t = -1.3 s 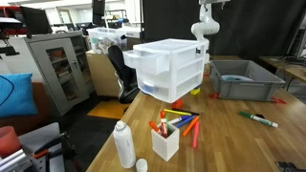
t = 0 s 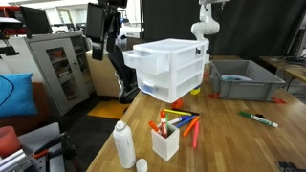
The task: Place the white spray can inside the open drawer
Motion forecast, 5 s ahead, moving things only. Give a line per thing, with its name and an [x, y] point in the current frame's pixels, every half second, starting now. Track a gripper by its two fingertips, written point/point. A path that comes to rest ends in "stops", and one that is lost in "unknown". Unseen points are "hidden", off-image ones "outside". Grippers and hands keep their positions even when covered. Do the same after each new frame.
white spray can: [124, 145] [124, 145] [124, 145] [124, 145] hidden hidden hidden hidden hidden [125, 108] [119, 66]
gripper: [100, 59]/[110, 51] [102, 95]/[122, 79] [116, 126]/[139, 108] [116, 125]/[140, 107] [116, 135]/[139, 115] [101, 140]/[126, 119] [95, 140]/[120, 121] [102, 137]/[118, 125] [107, 126]/[120, 115] [99, 95]/[110, 82] [89, 55]/[94, 39]

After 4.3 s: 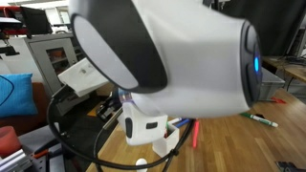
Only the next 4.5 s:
white spray can: [127, 122] [121, 80] [115, 37] [118, 29] [127, 28] [130, 31] [134, 38] [136, 46] [136, 51] [136, 54]
gripper: [103, 107]/[115, 96] [91, 69]/[99, 53] [91, 36]/[91, 20] [107, 33]/[102, 18] [121, 33]/[114, 20] [127, 35]/[119, 24] [132, 41]/[125, 30] [135, 48]/[128, 37] [134, 52]/[128, 42] [135, 54]/[127, 42]

